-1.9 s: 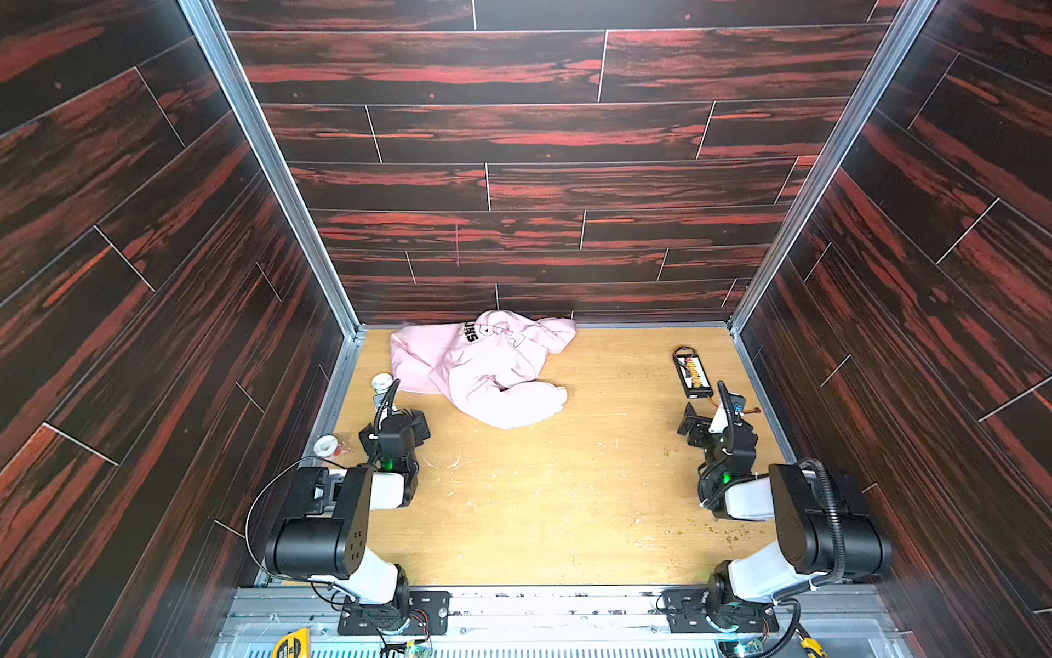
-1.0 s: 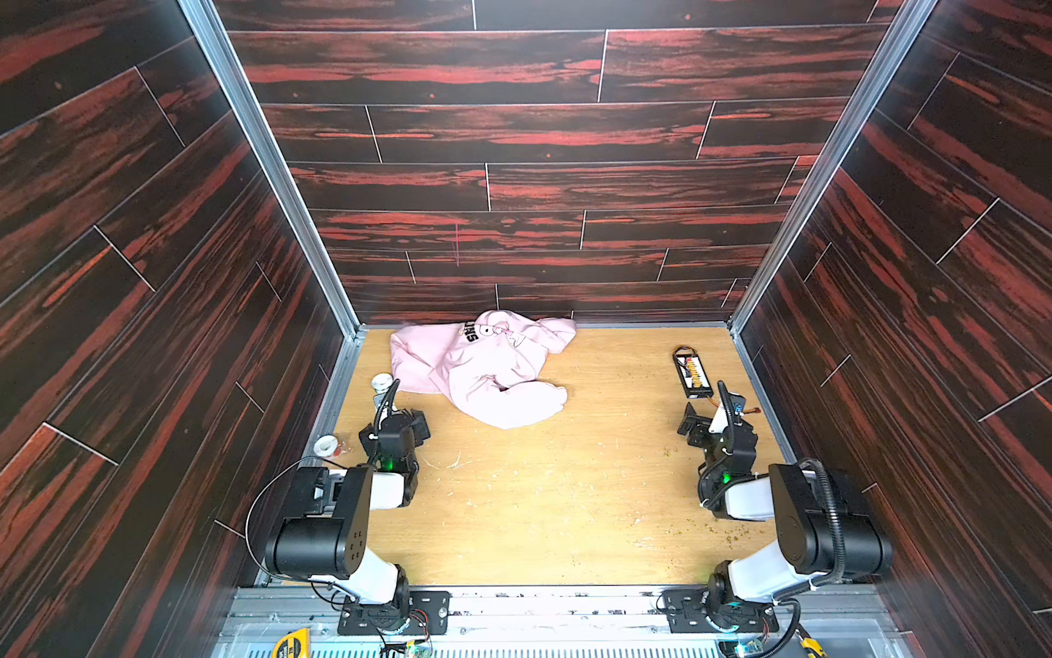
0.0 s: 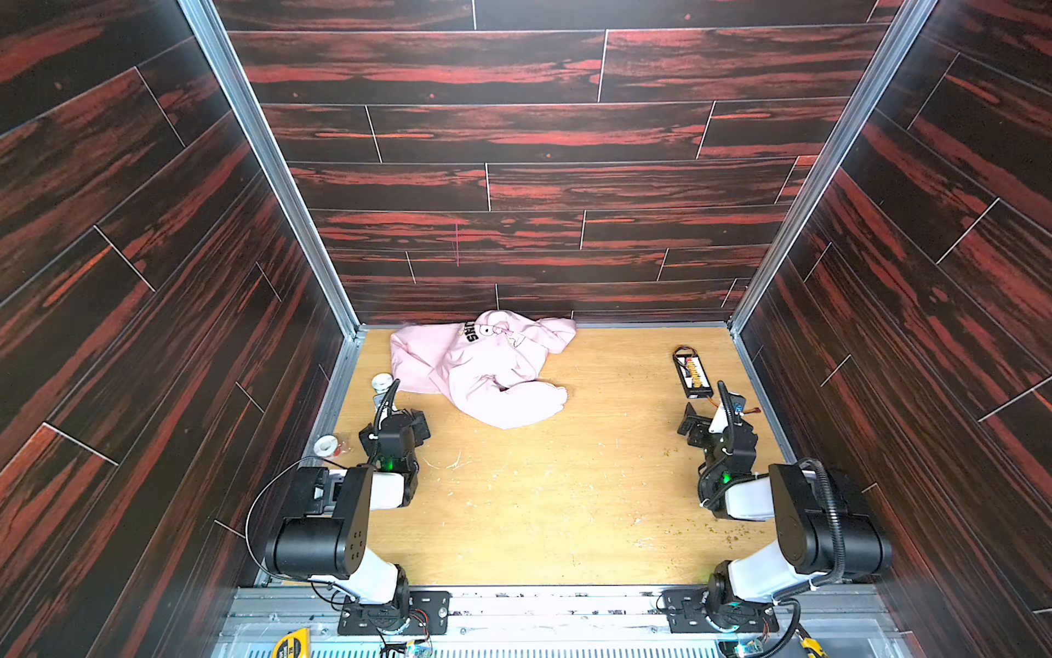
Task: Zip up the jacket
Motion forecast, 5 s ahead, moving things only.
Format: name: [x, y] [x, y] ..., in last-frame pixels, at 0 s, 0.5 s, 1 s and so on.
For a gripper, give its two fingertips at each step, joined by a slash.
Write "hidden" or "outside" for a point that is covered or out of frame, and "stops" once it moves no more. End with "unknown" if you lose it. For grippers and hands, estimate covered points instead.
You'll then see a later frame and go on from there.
pink jacket: [485, 365] [485, 365] [485, 365] [485, 365] [485, 365] [485, 365] [485, 365] [485, 365] [495, 363] [508, 360] [517, 351]
robot's left gripper: [373, 425]/[411, 412] [371, 424]/[410, 412] [350, 412]/[390, 392] [342, 427]/[372, 395] [404, 408]/[425, 387] [392, 370]/[414, 354] [388, 365]/[411, 356] [405, 360]/[413, 357] [437, 329]/[438, 329] [494, 262]/[495, 262] [519, 234]/[519, 234]
robot's right gripper: [689, 404]/[729, 413] [692, 404]/[732, 414] [705, 386]/[747, 397] [689, 383]/[725, 401] [647, 392]/[674, 404] [616, 397]/[646, 400] [602, 407]/[631, 409] [590, 412]/[617, 414] [596, 408]/[616, 410] [592, 360]/[618, 361] [538, 368]/[559, 355]

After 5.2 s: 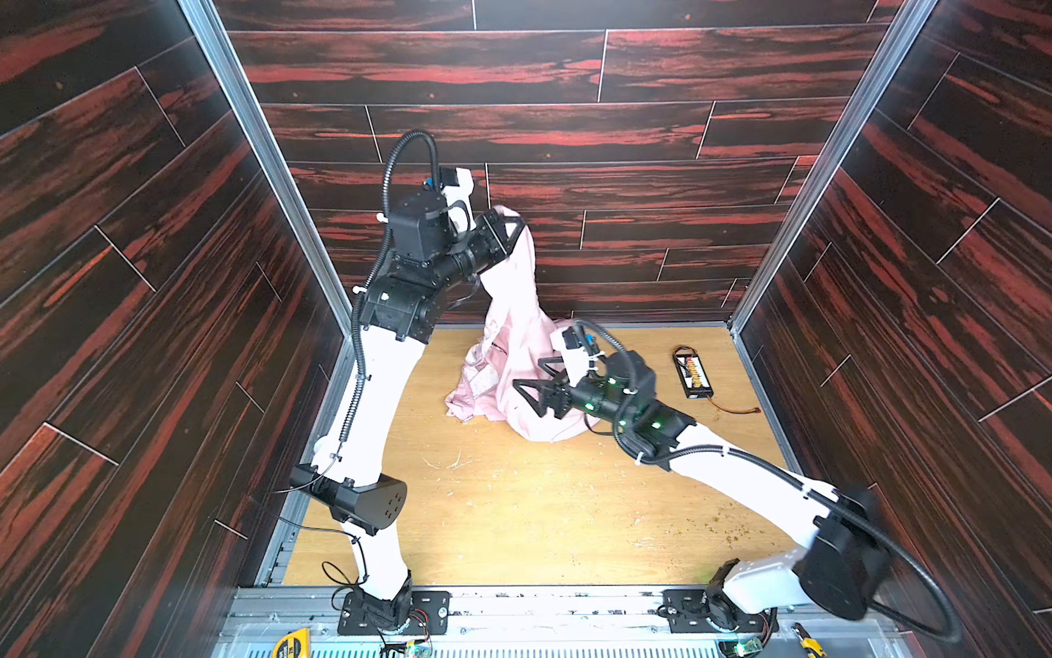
pink jacket: [519, 347] [527, 347] [529, 343] [547, 353] [572, 370] [564, 382] [563, 383] [560, 383] [558, 384] [553, 380] [544, 362]
robot's left gripper: [524, 222]/[524, 222] [540, 219]/[540, 218] [494, 210]/[494, 210] [475, 200]/[476, 200] [492, 221]/[492, 221] [487, 252]/[488, 252] [488, 228]/[489, 228] [493, 233]/[494, 233] [497, 235]/[498, 235] [484, 245]/[485, 245] [478, 257]/[479, 256]
robot's right gripper: [514, 381]/[539, 361] [513, 344]/[544, 335] [542, 336]/[543, 335] [590, 316]/[591, 315] [605, 300]/[606, 300] [590, 332]/[606, 332] [570, 362]/[585, 354] [522, 375]/[547, 359] [501, 370]/[529, 357] [524, 360]/[524, 360] [561, 312]/[562, 311]

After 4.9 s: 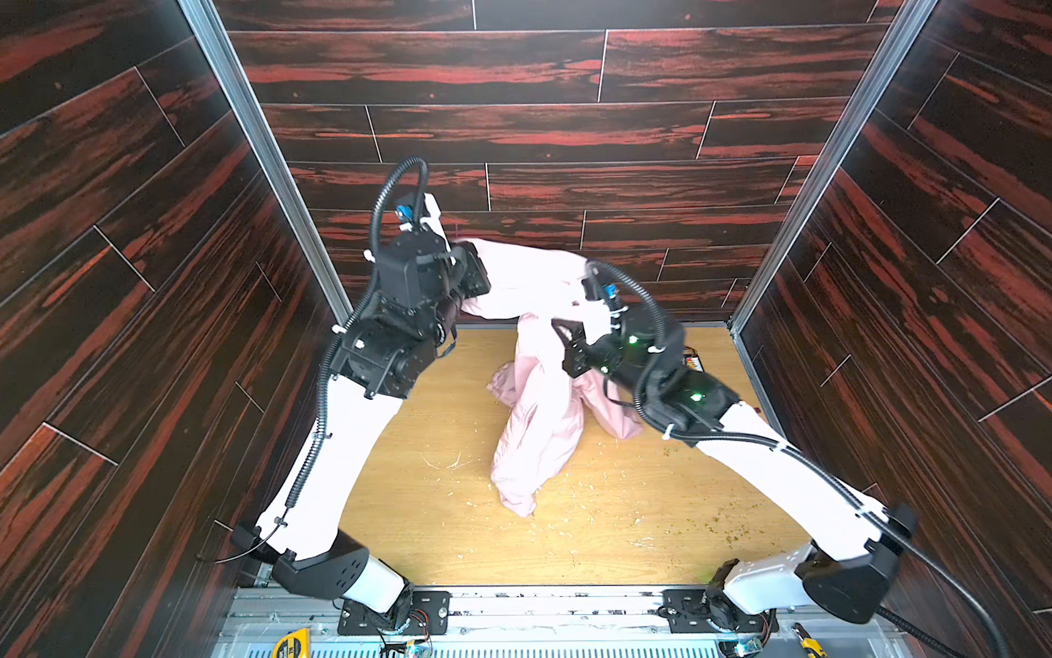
pink jacket: [542, 359] [553, 374] [563, 390] [562, 390] [551, 405] [551, 405] [551, 405] [552, 405] [540, 411] [525, 418] [523, 426]
robot's left gripper: [469, 247]/[470, 247] [463, 249]/[464, 249] [465, 259]/[466, 258] [450, 283]/[454, 281] [411, 332]/[441, 311] [461, 394]/[492, 373] [491, 434]/[519, 417] [514, 425]/[514, 425] [501, 430]/[501, 430] [486, 431]/[486, 431] [451, 436]/[451, 436]
robot's right gripper: [553, 321]/[554, 321] [605, 271]/[605, 270] [594, 281]/[595, 281] [552, 291]/[553, 291] [563, 292]/[576, 298] [585, 357]/[600, 361] [590, 386]/[603, 389] [596, 386]/[612, 389] [598, 388]/[613, 393] [586, 404]/[587, 404] [628, 397]/[629, 397]

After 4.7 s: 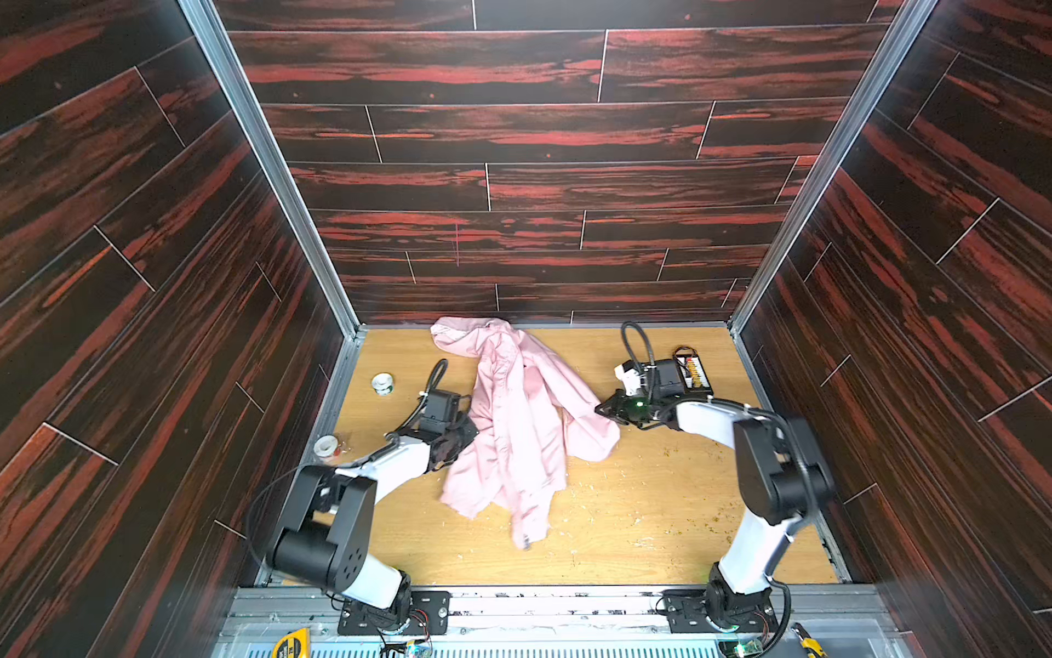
robot's left gripper: [469, 432]/[469, 432] [451, 440]/[451, 439] [459, 441]/[464, 437] [458, 443]/[466, 436] [452, 446]/[467, 435] [463, 445]/[463, 445] [456, 441]/[456, 441] [422, 441]/[422, 441] [399, 443]/[406, 436] [427, 420]/[451, 407] [484, 411]/[510, 412]
robot's right gripper: [597, 409]/[597, 409] [644, 397]/[644, 398] [635, 387]/[648, 394] [554, 435]/[568, 440] [554, 443]/[554, 443] [569, 428]/[569, 428] [579, 427]/[580, 428] [608, 417]/[608, 417] [611, 410]/[618, 413] [595, 391]/[607, 394] [534, 369]/[545, 373]

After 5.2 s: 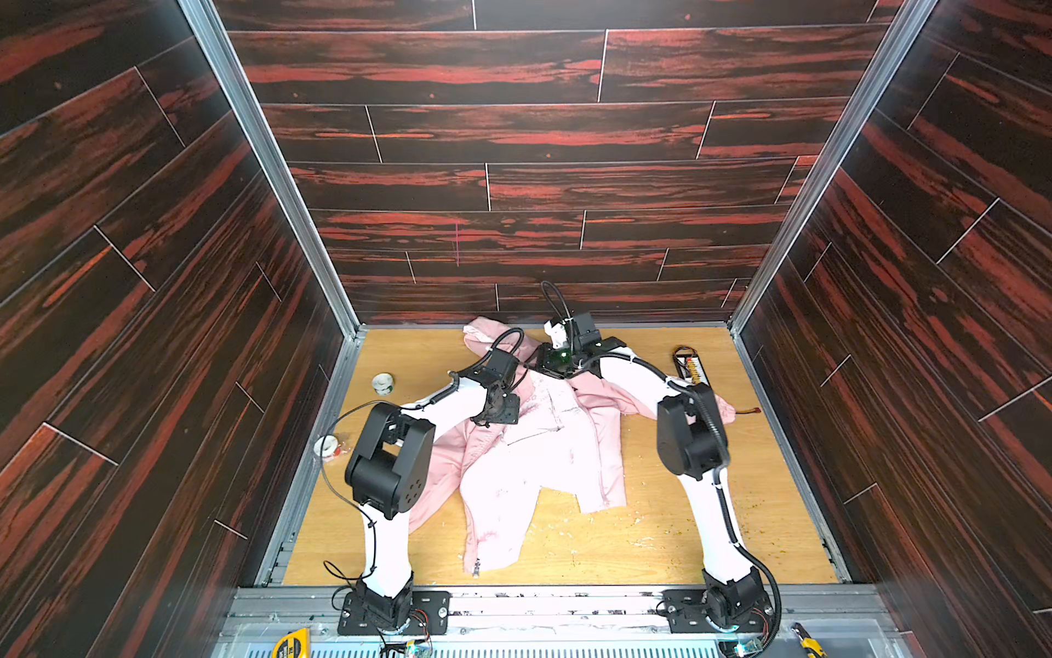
robot's left gripper: [488, 414]/[513, 415] [495, 419]/[507, 420] [501, 416]/[504, 416] [499, 381]/[522, 383] [510, 390]/[531, 393] [522, 391]/[522, 391] [503, 357]/[503, 357] [479, 330]/[479, 330] [477, 340]/[493, 325] [491, 343]/[513, 330] [530, 383]/[550, 374]
robot's right gripper: [526, 363]/[536, 368] [524, 372]/[534, 376] [543, 375]/[550, 378] [554, 379]/[562, 382] [569, 392]/[579, 395] [555, 431]/[565, 434] [556, 439]/[566, 441] [556, 438]/[566, 441] [560, 426]/[574, 429] [584, 449]/[597, 452] [588, 491]/[599, 494]

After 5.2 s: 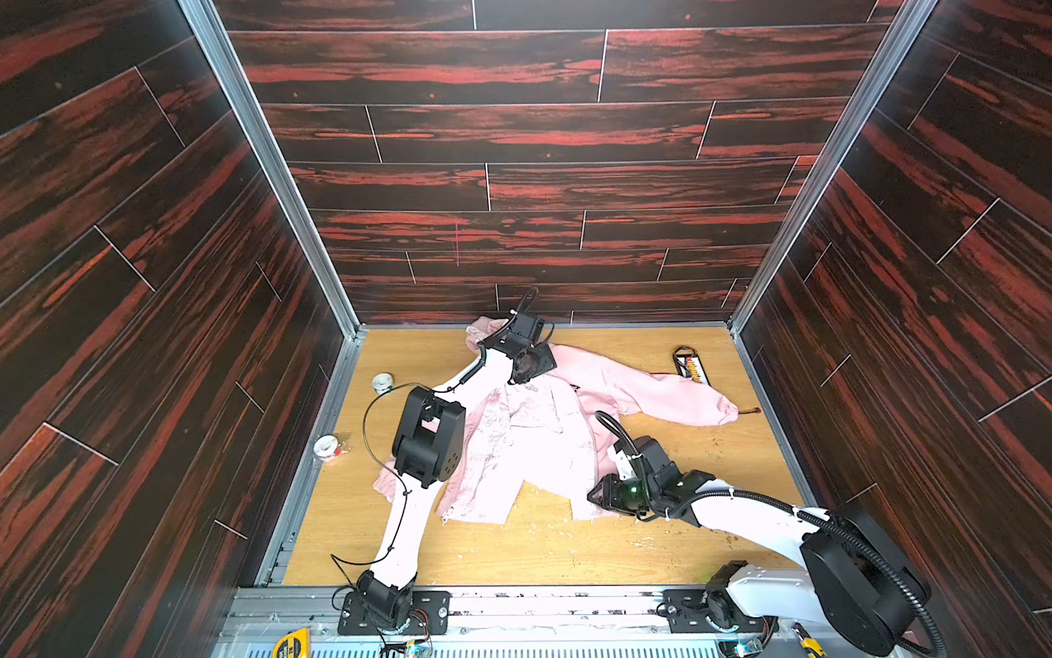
pink jacket: [536, 421] [536, 421] [536, 421] [534, 423] [531, 426] [531, 426] [531, 426] [533, 426] [544, 425] [559, 426] [559, 426]
robot's left gripper: [533, 371]/[553, 362] [533, 376]/[552, 367] [542, 358]/[542, 358] [526, 361]/[527, 361] [511, 354]/[529, 343] [486, 341]/[512, 327] [440, 459]/[470, 445] [433, 474]/[460, 461] [444, 474]/[466, 467] [453, 459]/[477, 450] [428, 471]/[451, 455]
robot's right gripper: [588, 498]/[599, 501] [587, 500]/[594, 502] [584, 492]/[585, 492] [545, 508]/[545, 507] [541, 522]/[553, 518] [577, 464]/[615, 461] [587, 455]/[616, 461] [593, 455]/[606, 460] [621, 442]/[621, 442] [630, 424]/[647, 431] [532, 459]/[546, 458]

